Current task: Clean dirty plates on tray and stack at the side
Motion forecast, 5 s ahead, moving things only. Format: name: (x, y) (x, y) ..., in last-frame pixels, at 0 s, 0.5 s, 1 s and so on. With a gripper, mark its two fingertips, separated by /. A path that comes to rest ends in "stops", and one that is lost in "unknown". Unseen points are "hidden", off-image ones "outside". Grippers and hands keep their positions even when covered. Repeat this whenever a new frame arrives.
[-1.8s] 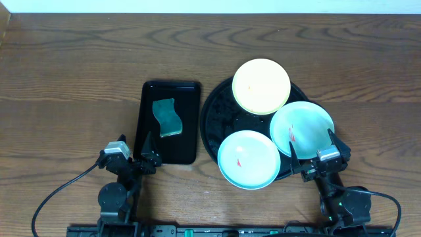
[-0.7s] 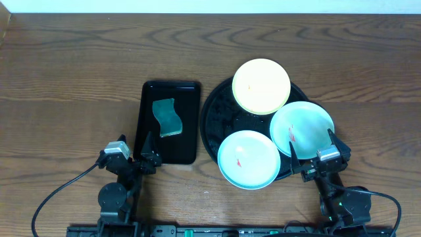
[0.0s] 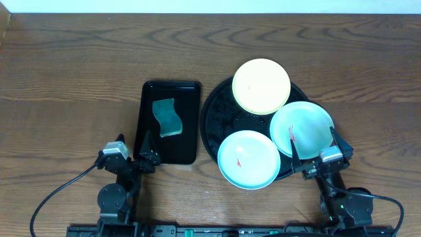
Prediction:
green and yellow sponge: (167, 117) (167, 117) (167, 117) (167, 117) (167, 117) (167, 117) (167, 118) (168, 119) (168, 121) (170, 122) (171, 124)
robot's left gripper: (122, 135)/(148, 131) (128, 131)/(154, 130) (122, 112)/(151, 106) (144, 117)/(169, 111) (158, 119)/(173, 114) (168, 117)/(170, 117) (159, 121)/(175, 117) (169, 128)/(171, 128) (156, 115)/(171, 113) (168, 118)/(170, 117) (166, 115)/(168, 115)
robot's right gripper: (292, 139)/(329, 128) (289, 140)/(325, 125) (284, 100)/(320, 86) (270, 86)/(299, 80) (270, 88)/(295, 83) (271, 88)/(294, 83) (271, 88)/(294, 83) (272, 88)/(295, 83) (273, 90)/(295, 86) (277, 104)/(291, 103) (272, 139)/(278, 139)

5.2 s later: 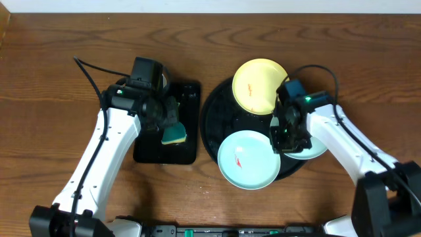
green and yellow sponge: (172, 126) (184, 134) (207, 129) (230, 124) (230, 131) (225, 128) (253, 133) (234, 131) (220, 128) (186, 119) (163, 129)
light blue plate: (249, 159) (242, 154) (241, 144) (240, 135) (240, 135) (238, 131) (241, 130) (241, 131) (235, 132) (239, 132) (240, 131)
light blue plate: (302, 130) (301, 130) (302, 130) (303, 130) (303, 130) (302, 138) stops
yellow plate: (261, 86) (261, 86) (263, 85) (266, 84) (266, 84) (273, 86) (280, 87) stops
robot's left gripper: (169, 119)/(171, 118) (184, 126)/(186, 126) (193, 115)/(194, 115) (231, 120)/(233, 120) (225, 130)/(226, 130) (224, 123)/(226, 123) (257, 131)/(258, 131) (227, 128)/(229, 128) (209, 125)/(210, 125) (191, 113)/(193, 112) (152, 130)/(158, 128)
robot's right gripper: (276, 152)/(283, 151) (270, 150)/(270, 150) (269, 134)/(269, 134) (269, 134)/(269, 134) (269, 134)/(269, 134) (268, 133)/(268, 133) (270, 133)/(270, 133) (270, 133)/(270, 133) (265, 135)/(265, 135) (269, 133)/(269, 133) (269, 128)/(269, 128)

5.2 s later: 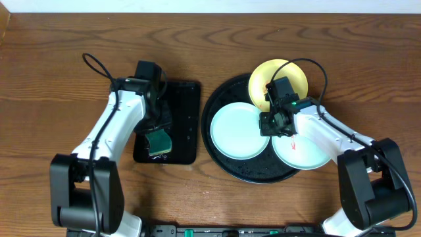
light blue plate: (240, 130) (232, 92) (182, 92) (173, 85) (173, 81) (172, 79) (172, 77) (172, 76) (173, 76) (176, 84) (182, 91)
robot's left gripper: (153, 128)/(166, 124) (148, 111)/(169, 107) (133, 115)/(158, 111) (133, 119)/(158, 116) stops
robot's right gripper: (268, 128)/(268, 128) (261, 82)/(261, 82) (202, 76)/(202, 76) (198, 65)/(198, 65) (194, 63)/(194, 63) (194, 59)/(194, 59) (191, 61)/(191, 61) (191, 59)/(191, 59) (190, 58)/(190, 58) (194, 60)/(194, 60) (194, 65)/(194, 65)

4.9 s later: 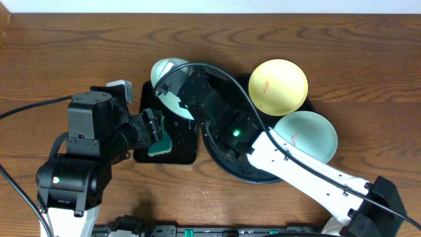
light blue plate: (178, 89) (196, 93) (232, 98) (302, 108) (373, 117) (376, 117) stops
light blue plate: (304, 140) (304, 140) (304, 140) (304, 140) (304, 140) (304, 140) (304, 140) (305, 135) (288, 131) (248, 134) (245, 142)
robot's right gripper: (193, 67)/(193, 67) (202, 68)/(202, 68) (279, 68)/(279, 68) (401, 102)/(401, 102) (411, 134)/(411, 134) (391, 113)/(402, 126) (336, 127)/(349, 132) (338, 148)/(338, 148) (318, 135)/(318, 135) (276, 133)/(276, 133) (276, 137)/(281, 137)

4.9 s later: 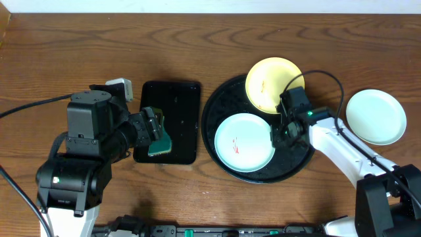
green and yellow sponge: (157, 138) (157, 138) (157, 138) (158, 137) (160, 136) (162, 136) (162, 135) (182, 136) (214, 138) (246, 140) (228, 138)
robot's left gripper: (134, 116)/(160, 112) (138, 123)/(164, 118) (148, 131)/(165, 126) (159, 135)/(162, 133) (161, 132)/(176, 128) (155, 138)/(169, 133) (163, 138)/(165, 138) (167, 129)/(169, 128) (217, 116)/(219, 116) (250, 141)/(252, 140) (224, 140)/(225, 140)
robot's right gripper: (276, 140)/(281, 140) (273, 136)/(273, 136) stops

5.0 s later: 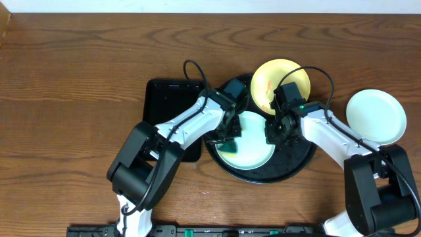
green and yellow sponge: (228, 138) (229, 132) (240, 135) (227, 131) (214, 127) (187, 127) (164, 128) (159, 134) stops
light blue plate: (245, 140) (244, 137) (244, 137) (243, 137) (242, 137) (243, 138) (244, 138) (243, 132) (234, 111) (212, 98) (189, 86)
robot's left gripper: (224, 140)/(225, 140) (233, 131)/(235, 131) (254, 145)/(256, 145) (217, 132)/(218, 132) (207, 123)/(209, 123) (176, 105)/(178, 104) (161, 127)/(166, 126) (145, 111)/(170, 104) (137, 110)/(165, 103) stops
robot's right gripper: (274, 137)/(274, 137) (273, 138)/(273, 138) (274, 137)/(274, 137) (272, 138)/(272, 138) (272, 138)/(272, 138) (273, 138)/(273, 138) (273, 137)/(273, 137) (271, 130)/(271, 130) (265, 86)/(265, 86) (212, 76)/(212, 76) (197, 67)/(197, 67)

